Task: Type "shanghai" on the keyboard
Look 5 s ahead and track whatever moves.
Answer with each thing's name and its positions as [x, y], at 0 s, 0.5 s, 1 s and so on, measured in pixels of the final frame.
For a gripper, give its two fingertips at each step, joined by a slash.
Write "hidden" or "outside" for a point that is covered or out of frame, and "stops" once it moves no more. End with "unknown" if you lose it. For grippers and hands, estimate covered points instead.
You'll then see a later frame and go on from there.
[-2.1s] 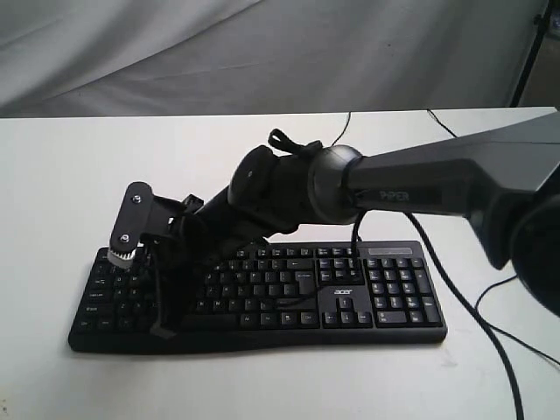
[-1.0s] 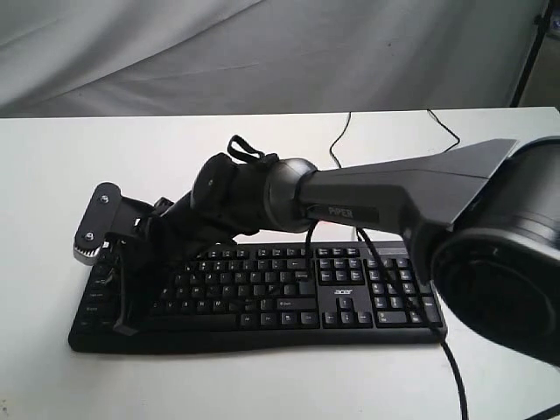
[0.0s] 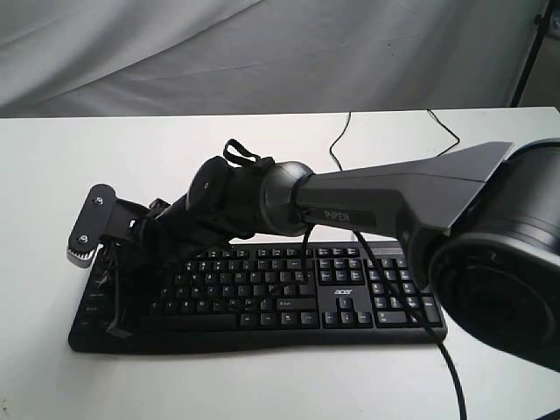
robot's right gripper: [107, 289]/[107, 289] [109, 290]/[109, 290] [112, 295]/[112, 295] [106, 283]/[106, 283] [144, 269]/[144, 269] [198, 275]/[198, 275] [212, 270]/[212, 270] [210, 263]/[210, 263] [212, 270]/[212, 270] [216, 273]/[216, 273] [216, 277]/[216, 277]

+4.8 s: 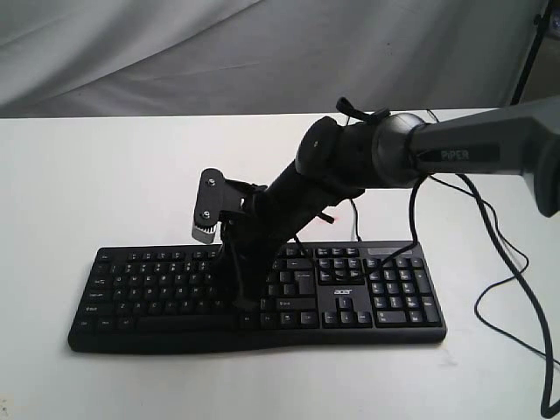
robot's right gripper: [216, 276]/[216, 276] [216, 279]/[216, 279] [218, 283]/[218, 283] [214, 270]/[214, 270] [198, 226]/[198, 226] [224, 146]/[224, 146] outside outside outside stops

